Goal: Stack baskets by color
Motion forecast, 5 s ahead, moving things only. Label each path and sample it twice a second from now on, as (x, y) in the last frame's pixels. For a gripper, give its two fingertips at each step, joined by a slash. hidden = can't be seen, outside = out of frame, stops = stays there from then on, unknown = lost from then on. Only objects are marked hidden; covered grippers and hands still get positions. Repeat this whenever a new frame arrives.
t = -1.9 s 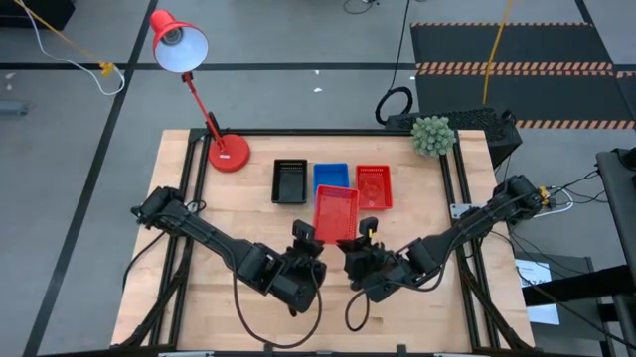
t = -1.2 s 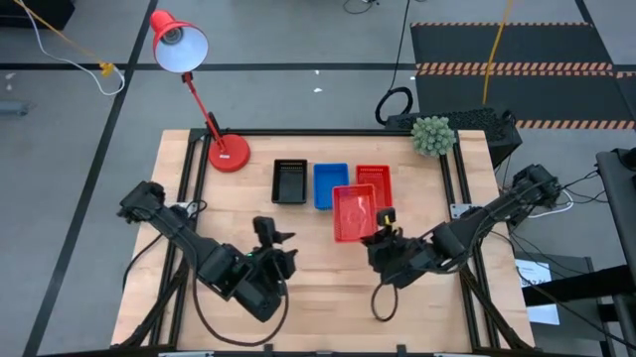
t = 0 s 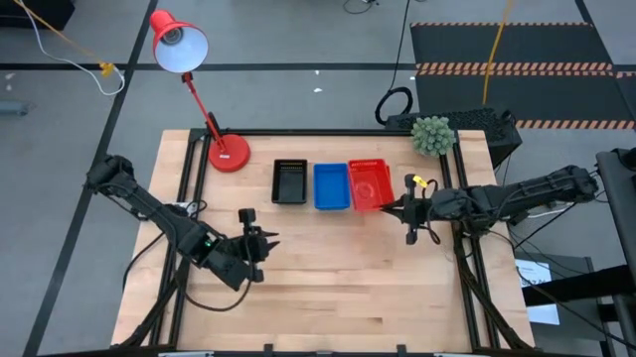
red plastic basket: (371, 184) (369, 173) (371, 167) (373, 170) (373, 169) (373, 170) (373, 171) (374, 179) (376, 188) stops
robot's left gripper: (280, 235)/(280, 241) (283, 222)/(283, 228) (285, 210)/(285, 217) (283, 208)/(283, 215) stops
robot's right gripper: (379, 208)/(379, 207) (376, 197)/(376, 196) (377, 185)/(377, 184) (377, 189)/(377, 189) (376, 189)/(377, 189) (376, 185)/(376, 184) (377, 187)/(377, 186) (377, 195)/(377, 195) (383, 205)/(383, 205) (383, 201)/(383, 201) (382, 197)/(382, 197)

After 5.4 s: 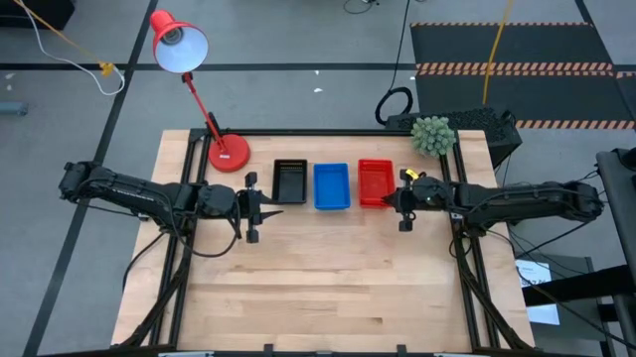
robot's left gripper: (284, 204)/(284, 211) (284, 204)/(284, 211) (284, 204)/(284, 211) (283, 195)/(284, 201) (283, 192)/(283, 194) (270, 192)/(270, 193) (267, 192)/(268, 192) (267, 192)/(268, 192) (268, 193)/(268, 194) (268, 194)/(268, 194) (263, 196)/(263, 197)
robot's right gripper: (380, 199)/(380, 198) (378, 202)/(378, 197) (379, 203)/(380, 193) (376, 198)/(376, 195) (379, 197)/(379, 197) (379, 205)/(379, 205) (384, 214)/(384, 214) (388, 215)/(388, 215) (395, 213)/(395, 213) stops

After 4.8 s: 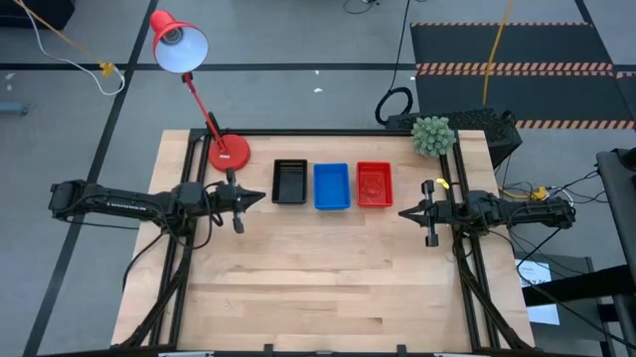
robot's left gripper: (266, 195)/(266, 195) (260, 202)/(260, 202) (256, 204)/(256, 204) (249, 208)/(249, 208) (245, 210)/(245, 210) (249, 210)/(249, 210) stops

